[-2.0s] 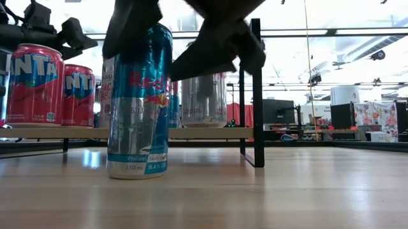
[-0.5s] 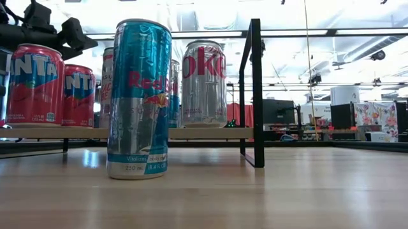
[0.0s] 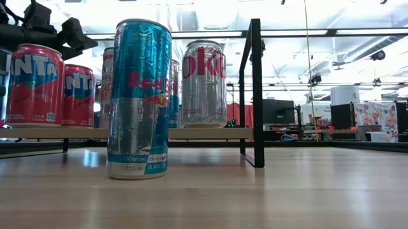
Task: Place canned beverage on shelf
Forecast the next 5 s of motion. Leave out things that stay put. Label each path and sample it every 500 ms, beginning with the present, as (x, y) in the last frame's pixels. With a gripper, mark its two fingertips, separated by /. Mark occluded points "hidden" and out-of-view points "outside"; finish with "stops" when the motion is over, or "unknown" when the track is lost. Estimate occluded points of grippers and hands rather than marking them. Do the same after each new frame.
white Celsius Peach Vibe can: hidden hidden hidden hidden hidden hidden hidden hidden hidden (389, 88) (319, 91)
robot's right gripper: outside outside outside outside outside outside outside outside outside (331, 13)/outside (263, 23)/(320, 34)

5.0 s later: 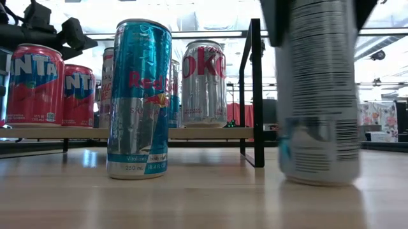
white Celsius Peach Vibe can: (319, 91) (258, 91) (234, 92) (233, 94) (233, 94) (230, 96) (228, 97) (228, 98) (228, 99) (233, 102) (272, 104)
robot's right gripper: (263, 23)/(320, 34) (202, 10)/(256, 31) outside/(242, 28) outside/(241, 25) outside/(235, 32) outside/(215, 8) outside outside outside outside outside

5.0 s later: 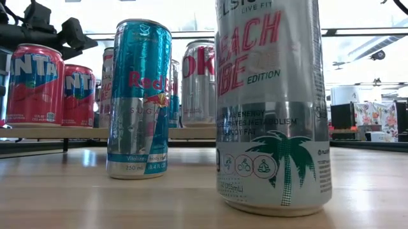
white Celsius Peach Vibe can: (272, 104) (263, 109) (231, 108) (231, 108) (237, 106) (242, 104) (240, 103) (224, 102) (230, 102) (236, 101) (266, 101)
robot's right gripper: outside outside outside outside outside/(233, 5) outside/(248, 5) outside outside outside outside outside

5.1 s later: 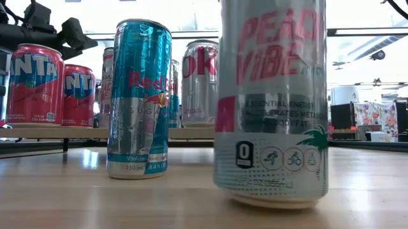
white Celsius Peach Vibe can: (272, 101) (253, 103) (244, 104) stops
robot's right gripper: outside outside outside outside outside outside outside (271, 8)/(265, 24) (285, 26)/(282, 37) (297, 46)/(291, 51) (306, 40)/(302, 50)

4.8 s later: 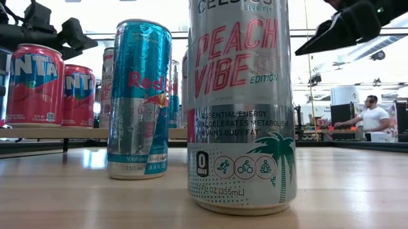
robot's left gripper: (84, 51)/(97, 43) (84, 51)/(97, 43) (84, 51)/(97, 43) (84, 51)/(97, 43) (84, 51)/(97, 43) (84, 51)/(97, 43) (84, 51)/(97, 43) (95, 46)/(105, 32) (138, 53)/(151, 35) (119, 37)/(144, 31) (117, 15)/(152, 2)
robot's right gripper: (299, 42)/(294, 48) (312, 43)/(308, 55) (323, 39)/(313, 50) (323, 53)/(314, 63) (330, 53)/(314, 61) (330, 55)/(313, 65) stops

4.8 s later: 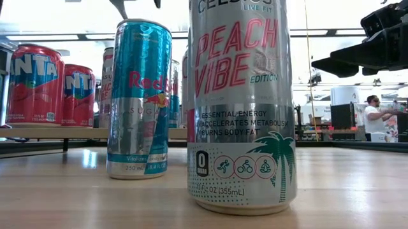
blue and silver Red Bull can: (140, 99) (140, 99) (140, 99) (140, 99) (140, 99) (142, 99) (143, 97) (146, 95) stops
robot's left gripper: (131, 24)/(159, 13) outside (103, 2)/outside (98, 30)/(174, 20) (107, 61)/(184, 52) (119, 68)/(177, 60) (131, 65)/(176, 56) (137, 64)/(169, 48) (144, 60)/(171, 41) (141, 55)/(178, 27) (121, 50)/(189, 24)

